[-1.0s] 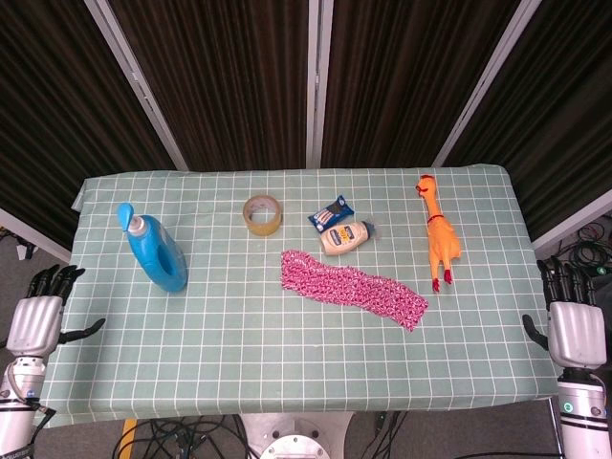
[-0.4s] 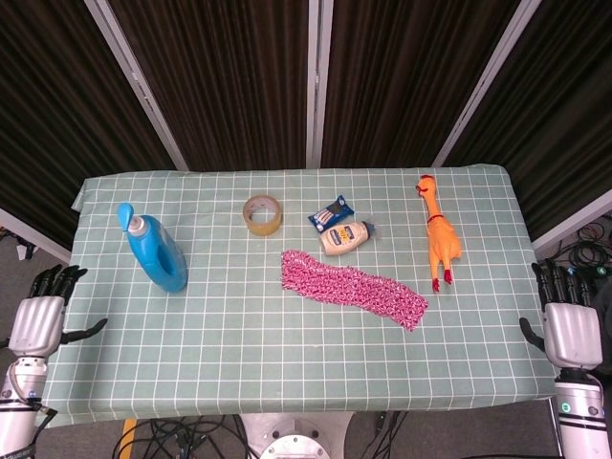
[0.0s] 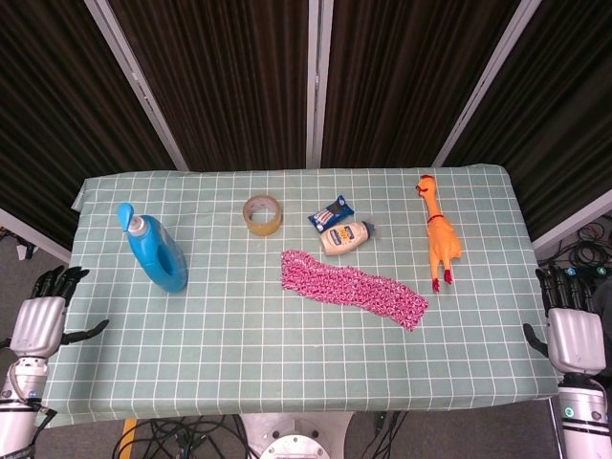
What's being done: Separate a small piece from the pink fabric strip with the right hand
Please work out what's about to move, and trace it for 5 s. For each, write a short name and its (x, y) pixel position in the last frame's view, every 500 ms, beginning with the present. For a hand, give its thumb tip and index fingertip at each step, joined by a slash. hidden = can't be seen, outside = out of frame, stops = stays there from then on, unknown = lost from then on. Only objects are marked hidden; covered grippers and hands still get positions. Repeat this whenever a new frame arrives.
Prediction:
pink patterned card-like piece: (411, 312) (411, 312) (411, 312) (411, 312) (411, 312) (411, 312) (409, 317) (397, 328) (382, 335) (366, 337) (359, 339)
left robot hand: (108, 321)/(89, 271) (105, 319)/(84, 269) (108, 321)/(89, 271) (110, 321)/(91, 271) (106, 320)/(86, 270) (105, 320)/(85, 271) (106, 321)/(86, 271) (104, 320)/(84, 270) (102, 319)/(81, 269) (98, 317)/(76, 268) (98, 317)/(76, 267)
right robot hand: (526, 324)/(537, 270) (529, 320)/(533, 273) (520, 335)/(516, 280) (478, 336)/(464, 293) (445, 330)/(428, 298) (432, 331)/(418, 302) (430, 337)/(414, 308) (417, 345)/(401, 318) (403, 349)/(386, 324) (386, 350)/(369, 327) (398, 343)/(381, 317)

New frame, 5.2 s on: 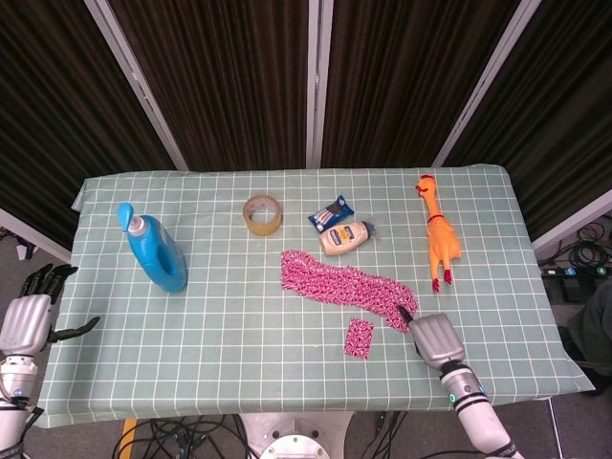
pink patterned card-like piece: (402, 315) (402, 315) (404, 315) (410, 316) (416, 317) (418, 319) (427, 325) (445, 338) stops
right robot hand: (416, 336)/(399, 307) (424, 337)/(409, 308) (423, 337)/(408, 308) (435, 342)/(420, 313) (446, 347)/(432, 317) (433, 342)/(419, 312) (442, 348)/(427, 318) (459, 358)/(446, 329) (483, 341)/(480, 303) (506, 325)/(514, 277) (520, 316)/(535, 261)

